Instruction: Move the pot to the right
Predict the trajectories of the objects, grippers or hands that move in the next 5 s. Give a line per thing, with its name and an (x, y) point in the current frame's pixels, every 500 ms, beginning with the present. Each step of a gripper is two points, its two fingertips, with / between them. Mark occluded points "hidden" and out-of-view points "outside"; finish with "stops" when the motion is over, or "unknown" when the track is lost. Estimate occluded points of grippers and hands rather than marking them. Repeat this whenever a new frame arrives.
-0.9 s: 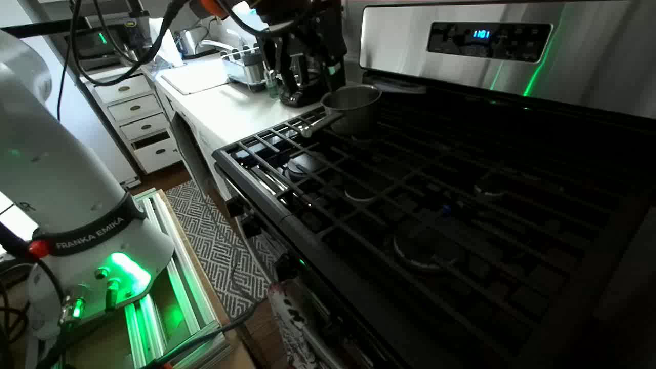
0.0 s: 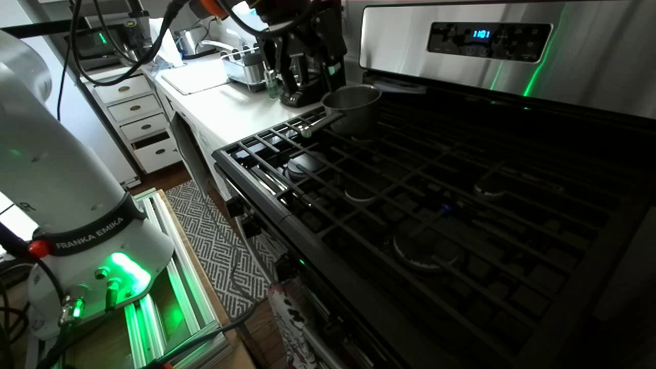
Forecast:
small metal saucepan: (350, 111) (350, 111) (350, 111) (350, 111) (350, 111) (349, 111) (347, 112) (344, 112) (340, 114) (332, 118) (319, 125)
gripper: (335, 90)/(297, 93) (329, 106)/(292, 106) (330, 117)/(292, 117) (338, 115)/(305, 116) (341, 117)/(305, 118) (333, 129)/(315, 129) (335, 129)/(324, 129) (337, 130)/(325, 131) (336, 138)/(324, 139) (338, 139)/(324, 142) (328, 146)/(314, 148)

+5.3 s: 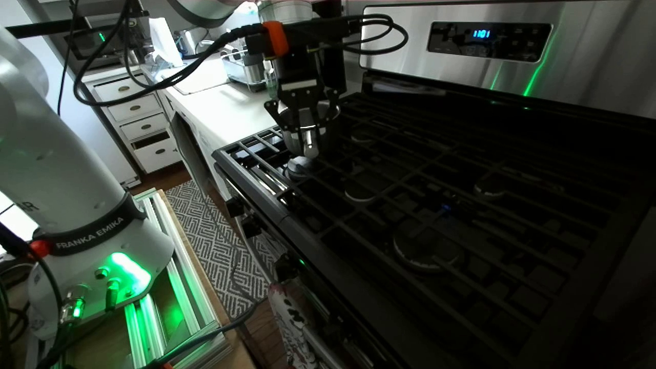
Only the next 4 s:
small metal saucepan: (310, 129) (301, 133) stops
gripper: (321, 149)/(307, 151) (317, 153)/(303, 157) (316, 155)/(302, 159) (317, 156)/(295, 162) (325, 148)/(279, 158) (322, 116)/(276, 129) (315, 88)/(270, 100) (310, 76)/(265, 87) (309, 69)/(264, 80)

